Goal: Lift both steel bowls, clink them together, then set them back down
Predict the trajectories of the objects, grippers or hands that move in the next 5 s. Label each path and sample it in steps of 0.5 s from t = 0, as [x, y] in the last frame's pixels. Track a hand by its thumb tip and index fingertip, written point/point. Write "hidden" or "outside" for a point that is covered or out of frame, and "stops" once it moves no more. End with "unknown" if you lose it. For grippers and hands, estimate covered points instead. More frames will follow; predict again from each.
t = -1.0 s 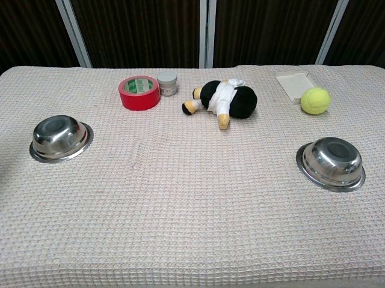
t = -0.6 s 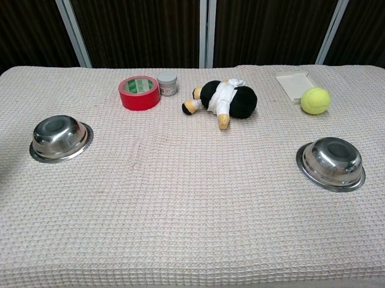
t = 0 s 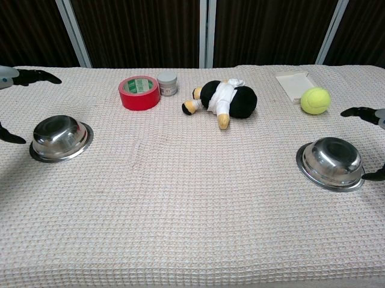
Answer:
steel bowl: [61, 139] [61, 139] [61, 139] [60, 141] [59, 143] [61, 122] [74, 37] [134, 31] [134, 23] [147, 15] [93, 23]
steel bowl: [331, 164] [331, 164] [331, 164] [330, 163] [329, 165] [331, 146] [298, 86] [217, 35] [185, 25] [185, 16] [229, 19]
left robot hand: [25, 142]/[61, 82] [42, 149]/[80, 97] [48, 153]/[86, 109] [52, 158]/[83, 125] [50, 161]/[81, 126] [55, 139]/[81, 104] [80, 55]/[78, 2] [139, 26]/[129, 0] [134, 8]/[128, 0] [148, 0]/[140, 0] [95, 13]/[87, 0]
right robot hand: [362, 177]/[341, 115] [337, 184]/[314, 127] [334, 186]/[312, 130] [330, 182]/[309, 129] [327, 184]/[309, 142] [328, 164]/[313, 119] [292, 98]/[292, 54] [214, 31]/[224, 1] [180, 11]/[194, 0] [179, 0]/[192, 0] [227, 7]/[238, 0]

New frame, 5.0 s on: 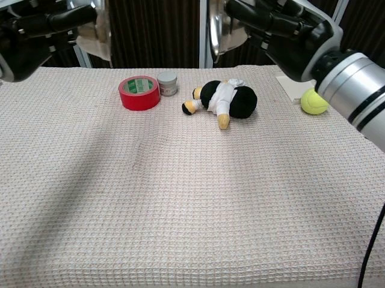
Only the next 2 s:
steel bowl: [93, 23] [53, 97] [52, 126] [71, 131] [80, 133]
steel bowl: [229, 19] [314, 101] [355, 164] [341, 169] [335, 170]
left robot hand: [95, 13]/[87, 0] [55, 112]/[65, 64] [49, 145]/[70, 101] [61, 146]/[88, 94] [46, 143]/[67, 80]
right robot hand: [227, 7]/[238, 0] [312, 119]/[306, 67] [354, 183]/[344, 131] [347, 183]/[336, 120] [356, 179]/[347, 107]

